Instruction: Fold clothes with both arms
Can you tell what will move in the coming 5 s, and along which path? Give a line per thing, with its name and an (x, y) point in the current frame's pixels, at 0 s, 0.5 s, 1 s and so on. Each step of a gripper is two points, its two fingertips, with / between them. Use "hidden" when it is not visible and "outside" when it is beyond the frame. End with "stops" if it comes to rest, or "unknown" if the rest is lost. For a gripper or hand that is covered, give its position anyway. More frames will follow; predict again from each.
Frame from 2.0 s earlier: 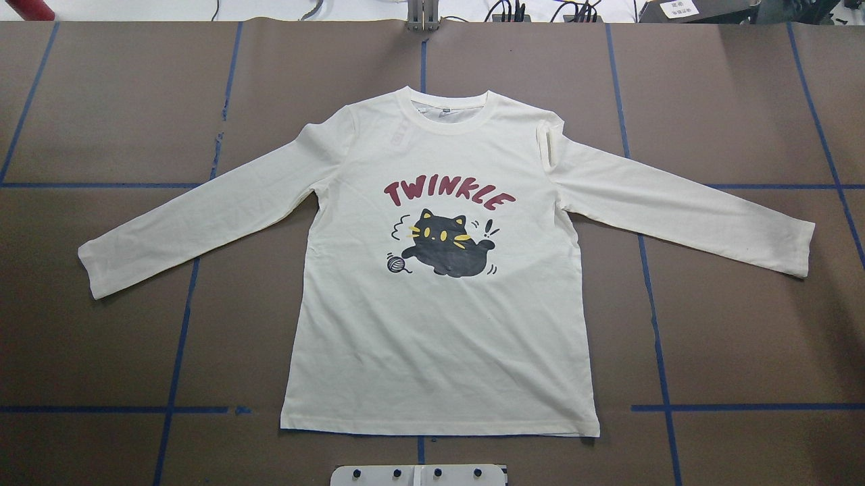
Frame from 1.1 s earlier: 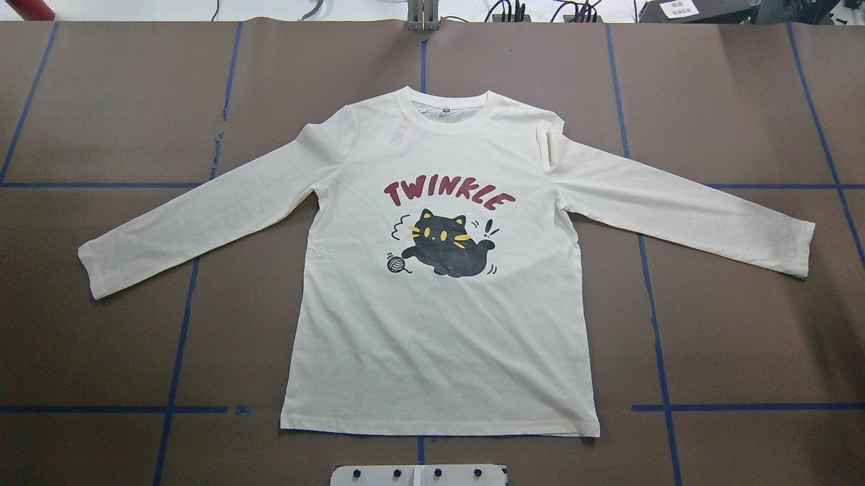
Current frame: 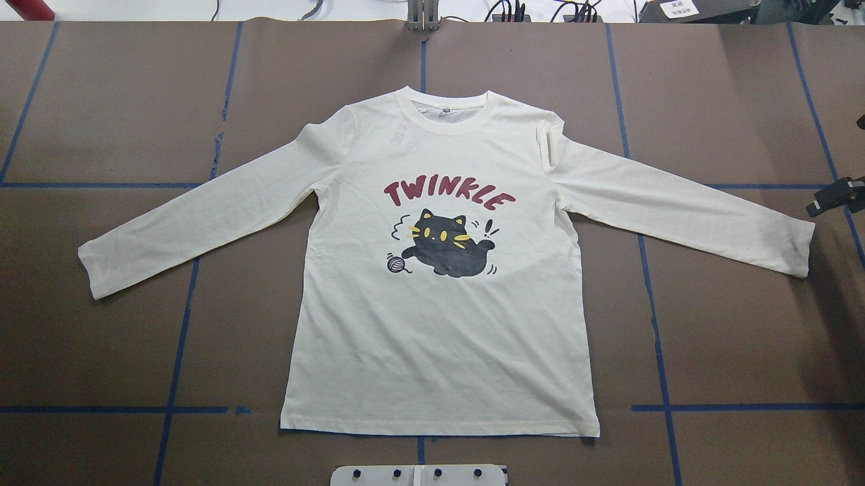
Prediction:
white long-sleeve cat print shirt: (443, 258) (443, 258) (443, 258) (443, 258) (443, 258) (440, 258) (428, 260) (419, 262) (414, 263) stops
robot's right gripper: (810, 212)/(849, 208) (801, 215)/(831, 214) (793, 222)/(822, 220) (800, 227)/(809, 226) (797, 219)/(797, 218) (747, 198)/(748, 198) (594, 202)/(594, 202) (476, 252)/(477, 253) (384, 267)/(385, 267) (316, 263)/(317, 263) (295, 254)/(296, 254)

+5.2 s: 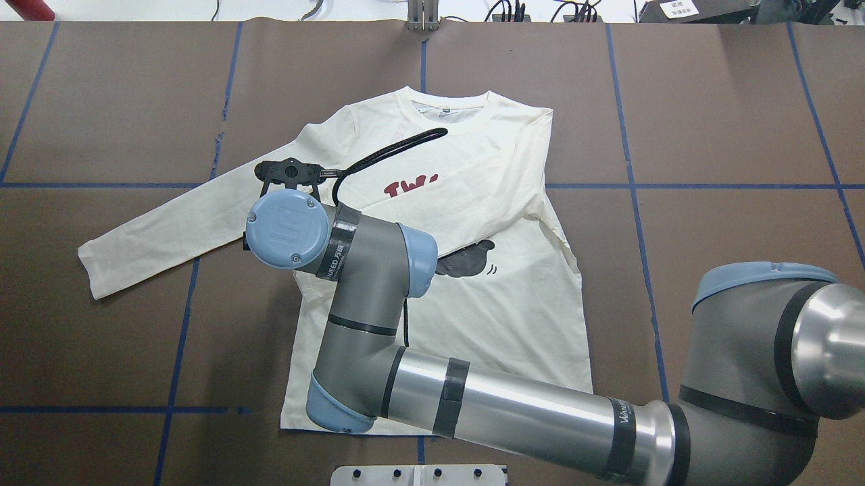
robot's left gripper: outside outside outside outside/(20, 206) (33, 239)/(76, 243) (54, 246)/(90, 250) (66, 246)/(101, 251) (73, 250)/(100, 254) (86, 252)/(93, 253) (103, 245)/(104, 245) (224, 202)/(224, 202)
robot's right gripper: (291, 246)/(292, 246) (293, 233)/(294, 233) (265, 220)/(302, 224) (355, 193)/(409, 205) (497, 152)/(546, 171) (535, 153)/(582, 172) (537, 155)/(585, 174) (538, 155)/(585, 174) (540, 157)/(588, 176) (543, 158)/(591, 177) (580, 167)/(627, 185)

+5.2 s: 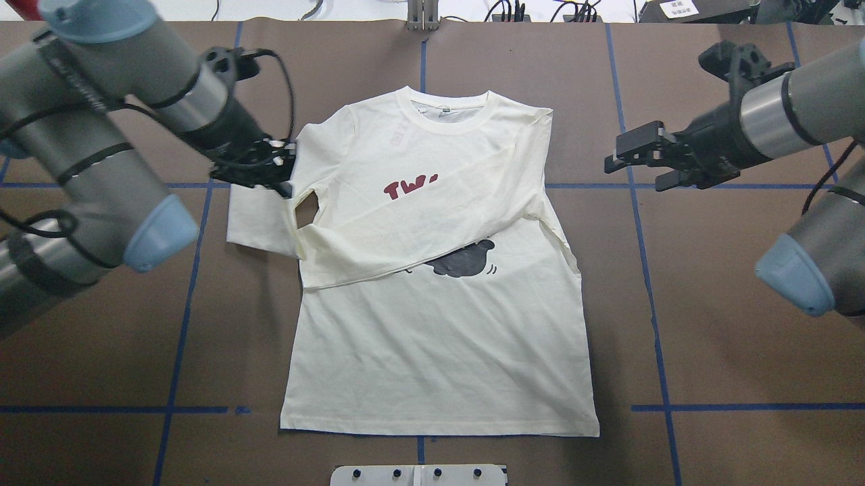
robot's left gripper: (285, 194)/(285, 194) (490, 182)/(490, 182) (556, 232)/(557, 231) (560, 223)/(570, 220) (467, 190)/(504, 177) (370, 165)/(404, 156) (350, 170)/(385, 161) (347, 173)/(382, 163) (348, 173)/(383, 163) (341, 182)/(377, 169) (306, 292)/(343, 278)
robot's right gripper: (604, 168)/(651, 184) (693, 160)/(738, 172) (719, 151)/(764, 165) (719, 154)/(763, 167) (641, 205)/(689, 220) (557, 308)/(605, 326) (548, 387)/(593, 408) (568, 417)/(609, 437) (582, 425)/(602, 436) (589, 428)/(590, 429) (589, 424)/(590, 425)

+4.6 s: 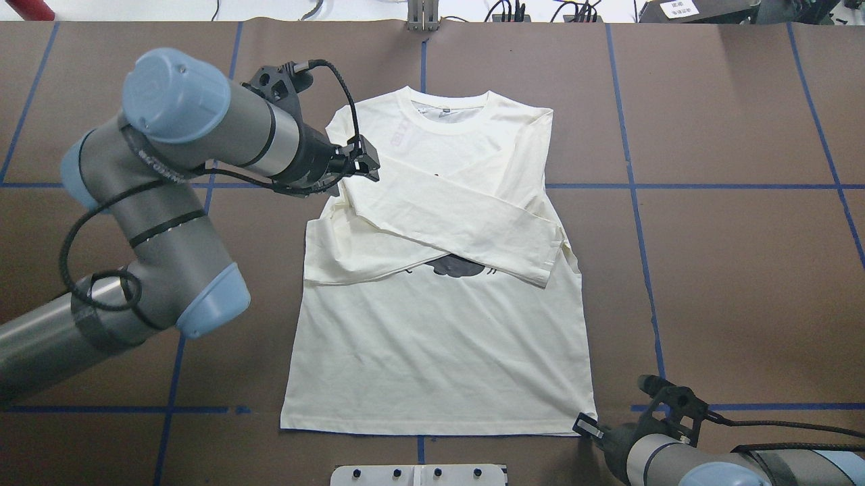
white long-sleeve cat print shirt: (442, 270) (442, 270) (442, 270) (442, 270) (442, 270) (442, 270) (442, 270) (439, 254) (435, 237) (432, 220) (428, 202)
robot's left gripper: (338, 193)/(375, 180) (302, 312)/(339, 299) (276, 395)/(313, 380) (274, 419)/(308, 405) (277, 421)/(303, 410) (289, 417)/(290, 416) (282, 429)/(282, 429) (272, 440)/(273, 440) (292, 363)/(292, 363) (290, 216)/(291, 215) (281, 150)/(282, 150)
robot's right gripper: (589, 427)/(590, 428) (589, 424)/(590, 425) (590, 424)/(592, 425) (590, 425)/(591, 425) (590, 425)/(591, 425) (590, 424)/(591, 425) (596, 426)/(597, 426) (604, 432)/(605, 433) (586, 381)/(587, 381) (558, 250)/(559, 251) (554, 165)/(555, 166)

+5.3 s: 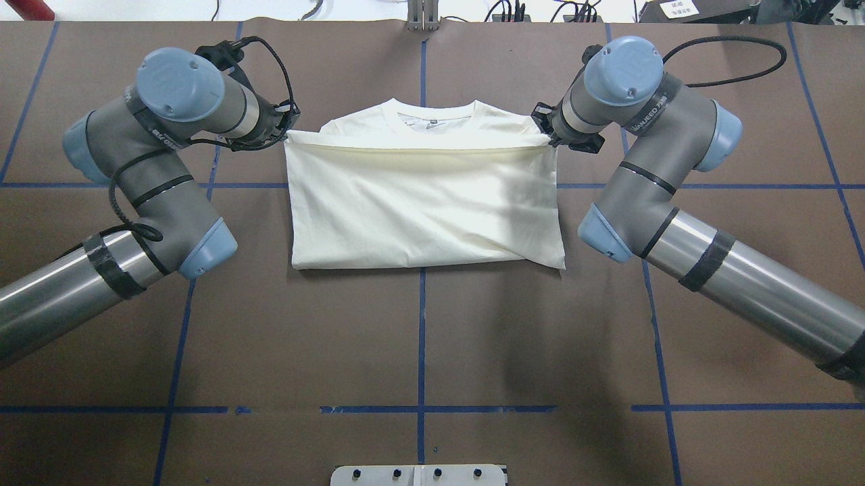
white long-sleeve cat print shirt: (426, 190) (425, 186) (422, 178) (421, 177) (420, 177) (420, 177) (420, 177) (420, 177) (430, 192) (471, 253) (514, 328)
robot's left gripper: (284, 136)/(284, 135) (290, 127)/(290, 127) (282, 130)/(282, 130) (273, 136)/(274, 135) (268, 135)/(292, 124) (269, 131)/(295, 118) (268, 134)/(294, 122) (269, 135)/(295, 122) (268, 137)/(294, 125) (281, 140)/(307, 128) (321, 184)/(348, 170)
robot's right gripper: (554, 142)/(555, 143) (551, 130)/(552, 131) (540, 114)/(541, 115) (537, 113)/(538, 113) (518, 104)/(542, 118) (529, 186)/(564, 207) (530, 220)/(564, 242) (538, 228)/(561, 243) (548, 244)/(549, 245) (574, 373)/(575, 374) outside

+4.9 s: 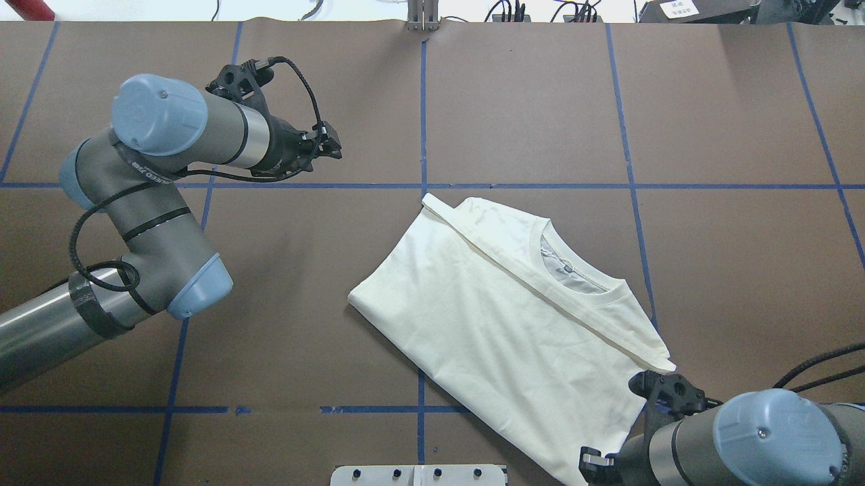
white long-sleeve cat print shirt: (514, 328) (514, 328) (514, 328) (514, 328) (505, 322) (489, 311) (477, 302) (458, 266) (440, 229) stops
robot's left gripper: (314, 169)/(341, 157) (336, 244)/(364, 224) (352, 316)/(377, 298) (355, 323)/(378, 308) (360, 310)/(371, 303) (359, 273)/(360, 273) (358, 160)/(358, 159) (373, 109)/(374, 108) (353, 122)/(372, 112) (322, 146)/(343, 135) (318, 148)/(339, 137)
robot's right gripper: (591, 483)/(598, 485) (571, 439)/(619, 462) (566, 342)/(615, 376) (561, 331)/(608, 365) (561, 331)/(609, 364) (562, 331)/(609, 364) (542, 319)/(589, 352) (513, 298)/(557, 329) (491, 309)/(539, 332) (472, 322)/(523, 322) (480, 329)/(530, 318)

